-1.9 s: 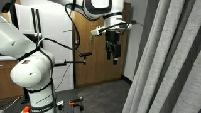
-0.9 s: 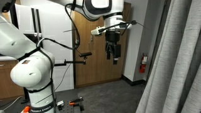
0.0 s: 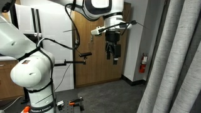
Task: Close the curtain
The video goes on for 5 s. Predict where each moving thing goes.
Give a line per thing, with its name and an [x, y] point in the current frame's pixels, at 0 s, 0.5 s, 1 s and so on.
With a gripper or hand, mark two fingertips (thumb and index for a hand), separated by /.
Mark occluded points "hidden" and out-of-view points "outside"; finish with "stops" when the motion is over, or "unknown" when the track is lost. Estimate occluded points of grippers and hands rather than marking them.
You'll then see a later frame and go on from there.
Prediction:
grey curtain: [178, 62] [172, 62] [172, 62] [177, 62] [180, 62] [177, 62] [174, 62] [175, 62] [180, 62] [183, 62] [179, 62]
human hand: outside outside outside outside [40, 38]/[45, 40] [46, 39]/[51, 42] [50, 40]/[55, 42] [50, 41]/[55, 43] outside outside [53, 40]/[58, 42]
gripper: [115, 64]/[109, 60] [115, 64]/[109, 60] [115, 65]/[109, 60] [118, 65]/[112, 61] [128, 62]/[120, 59] [137, 60]/[131, 57] [144, 60]/[139, 56] [151, 60]/[146, 55] [164, 60]/[159, 55] [170, 59]/[167, 55] [166, 58]/[165, 57]

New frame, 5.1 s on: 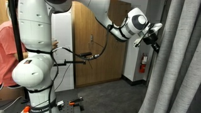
grey curtain: [178, 62] [175, 61] [172, 61] [168, 60] [164, 60] [161, 59] [158, 59] [155, 59] stops
human hand: [53, 40]/[58, 42] [60, 41]/[66, 44] [62, 41]/[67, 43] [58, 40]/[62, 42] outside outside outside outside outside outside outside
gripper: [163, 58]/[163, 57] [155, 55]/[155, 55] [149, 52]/[149, 52] [142, 49]/[141, 49] [136, 47]/[135, 47] [126, 46]/[126, 46] [120, 45]/[120, 45] [114, 43]/[114, 43] [111, 43]/[111, 43] stops

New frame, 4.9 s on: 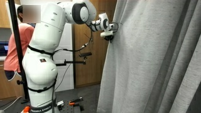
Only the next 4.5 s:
grey curtain: [154, 59] [154, 58] [154, 58] [154, 58] [155, 59] [155, 59] [155, 59] [155, 59] [159, 59] [162, 59]
gripper: [111, 43]/[111, 43] [111, 43]/[111, 43] [112, 43]/[111, 43] [112, 43]/[112, 43] [113, 43]/[113, 43] [114, 43]/[114, 43] [114, 44]/[114, 44] [114, 46]/[113, 46] [108, 60]/[104, 61] [108, 62]/[102, 63]

